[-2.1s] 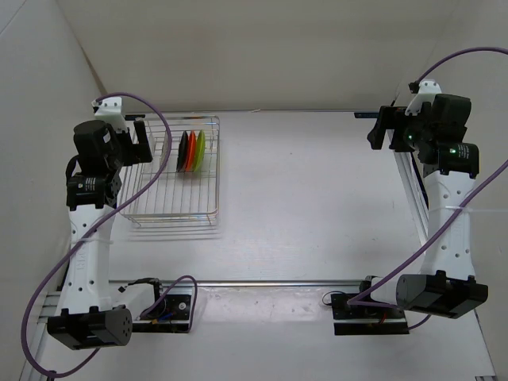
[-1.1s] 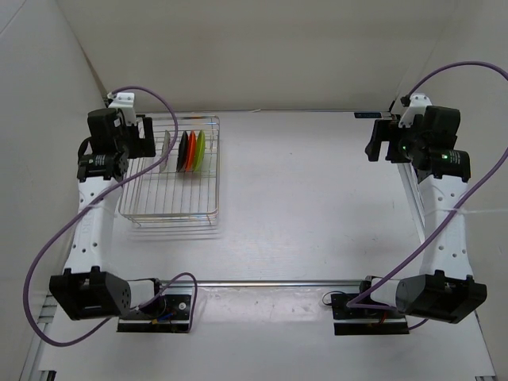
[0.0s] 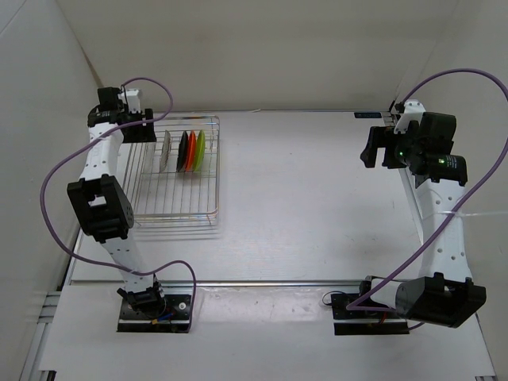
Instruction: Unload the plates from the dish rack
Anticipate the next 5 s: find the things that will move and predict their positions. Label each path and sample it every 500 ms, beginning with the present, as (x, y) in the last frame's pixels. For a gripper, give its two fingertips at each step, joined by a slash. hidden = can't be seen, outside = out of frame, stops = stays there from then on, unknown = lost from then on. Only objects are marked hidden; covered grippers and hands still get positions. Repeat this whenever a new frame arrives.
clear glass plate: (148, 152) (148, 152) (148, 152) (148, 152) hidden hidden (212, 136) (254, 151) (295, 166) (304, 156) (310, 144)
robot's left gripper: (134, 141)/(156, 140) (140, 149)/(156, 148) (146, 150)/(152, 150) (151, 150)/(152, 150) (149, 138)/(150, 138) (172, 133)/(173, 133) (251, 178)/(251, 179) (279, 195)/(278, 196) (290, 194)/(289, 195) (293, 184)/(286, 197) (252, 157)/(248, 185)
robot's right gripper: (363, 155)/(392, 154) (362, 155)/(392, 153) (362, 155)/(392, 153) (362, 155)/(392, 153) (362, 156)/(391, 154) (360, 152)/(388, 150) (348, 129)/(369, 124) (316, 149)/(333, 134) (308, 152)/(316, 143) (311, 148)/(311, 148) (328, 132)/(328, 132)

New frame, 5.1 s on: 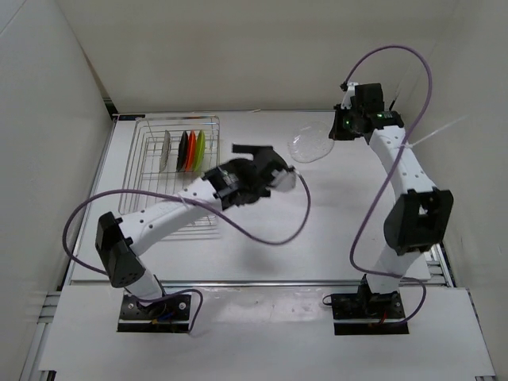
clear glass plate: (311, 143) (320, 157) (322, 154) stops
smoky grey glass plate: (165, 151) hidden hidden hidden hidden (165, 151) (165, 151) (165, 151) (165, 151) (165, 149) (168, 123)
robot's left gripper: (239, 148)/(238, 177) (170, 122)/(193, 142) (176, 123)/(201, 141) (170, 133)/(195, 149) (166, 136)/(192, 151) (151, 141)/(178, 149) (152, 136)/(175, 140) (160, 140)/(175, 142) (165, 145)/(172, 145) (168, 147)/(170, 147) (164, 123)/(166, 123)
robot's right gripper: (330, 136)/(330, 136) (338, 155)/(338, 155) (341, 154)/(342, 155) (342, 150)/(343, 151) (342, 153)/(345, 154) (346, 136)/(362, 138) (337, 144)/(356, 144) (335, 150)/(354, 150) stops

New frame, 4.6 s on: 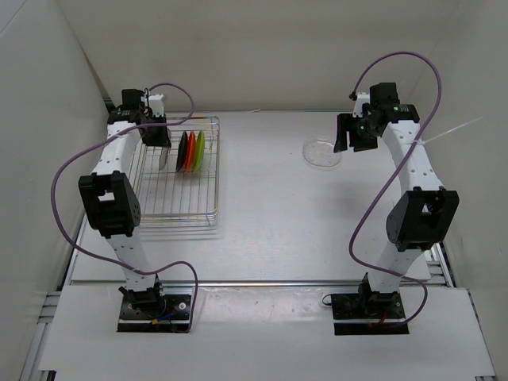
smoky grey glass plate: (164, 148) (169, 114) (211, 115) (263, 156) (277, 163) (279, 164) (291, 153) (320, 141) (326, 139) (323, 140) (321, 141)
robot's left gripper: (168, 146)/(170, 146) (165, 114)/(166, 114) (220, 140)/(221, 141) (255, 180)/(254, 181) (271, 185)/(270, 186) (271, 185)/(270, 186) (262, 170)/(248, 194) (191, 133)/(195, 163) (155, 135)/(169, 163) (157, 138)/(172, 166) (157, 141)/(171, 169)
robot's right gripper: (335, 151)/(354, 150) (335, 148)/(354, 148) (321, 134)/(341, 129) (301, 148)/(320, 135) (295, 153)/(308, 141) (297, 149)/(297, 149) (305, 145)/(305, 145) (344, 127)/(344, 127) (343, 125)/(343, 125) (339, 126)/(339, 126) (337, 129)/(337, 129)

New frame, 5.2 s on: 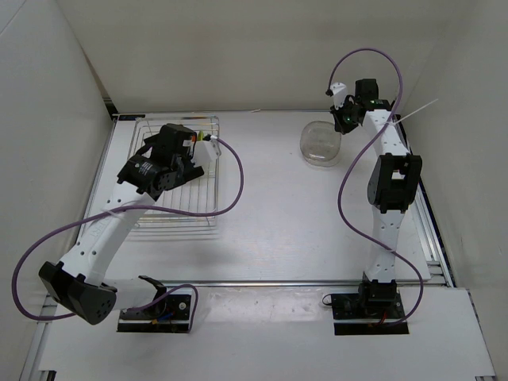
robot's left gripper: (157, 143)/(171, 170) (157, 143)/(171, 170) (157, 145)/(171, 172) (156, 144)/(170, 171) (150, 131)/(175, 146) (158, 148)/(181, 153) (168, 145)/(187, 147) (171, 145)/(187, 146) (176, 147)/(189, 148) (183, 148)/(186, 149) (185, 149)/(186, 149)
robot's right gripper: (337, 130)/(337, 130) (339, 132)/(339, 132) (338, 133)/(340, 132) (332, 138)/(348, 129) (343, 136)/(369, 129) (349, 160)/(371, 155) (349, 165)/(372, 159) stops

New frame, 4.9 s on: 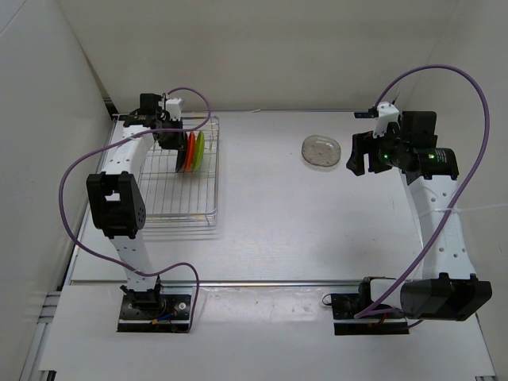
black plate: (182, 152) (179, 139) (183, 134) (236, 150) (283, 163) (283, 156) (281, 153) (277, 146) (270, 151) (266, 150) (262, 153)
robot's left gripper: (185, 149)/(186, 149) (182, 140)/(182, 140) (202, 140)/(202, 140) (240, 185)/(240, 185) (276, 188)/(276, 189) (278, 182)/(278, 183) (273, 167)/(267, 183) (216, 152)/(217, 182) (136, 106)/(166, 120) (156, 117)/(185, 131) (157, 125)/(186, 138)
robot's right gripper: (348, 164)/(370, 158) (348, 164)/(370, 158) (342, 151)/(364, 143) (317, 139)/(333, 130) (297, 146)/(310, 137) (299, 144)/(305, 140) (301, 142)/(301, 142) (296, 136)/(296, 136) (287, 148)/(287, 148) (283, 149)/(283, 149) (279, 150)/(280, 151)

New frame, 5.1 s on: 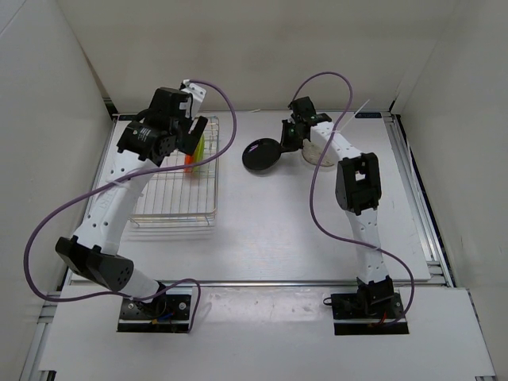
orange plate: (190, 151) (190, 151) (190, 151) (190, 151) (190, 151) (189, 148) (189, 129) (206, 118) (251, 147) (272, 144) (272, 139)
robot's left gripper: (158, 127)/(186, 141) (152, 136)/(180, 146) (171, 132)/(195, 137) (179, 142)/(198, 142) (187, 143)/(194, 142) (193, 143)/(193, 143) (190, 119)/(190, 119) (220, 132)/(220, 132) (260, 174)/(260, 175) (273, 173)/(273, 174) (275, 170)/(272, 183)
robot's right gripper: (280, 151)/(281, 152) (279, 152)/(284, 153) (282, 125)/(298, 122) (290, 144)/(306, 139) (291, 144)/(306, 139) (292, 144)/(307, 138) (293, 144)/(308, 138) (288, 137)/(307, 130) (282, 142)/(297, 134) (289, 141)/(290, 140) (289, 143)/(289, 143)

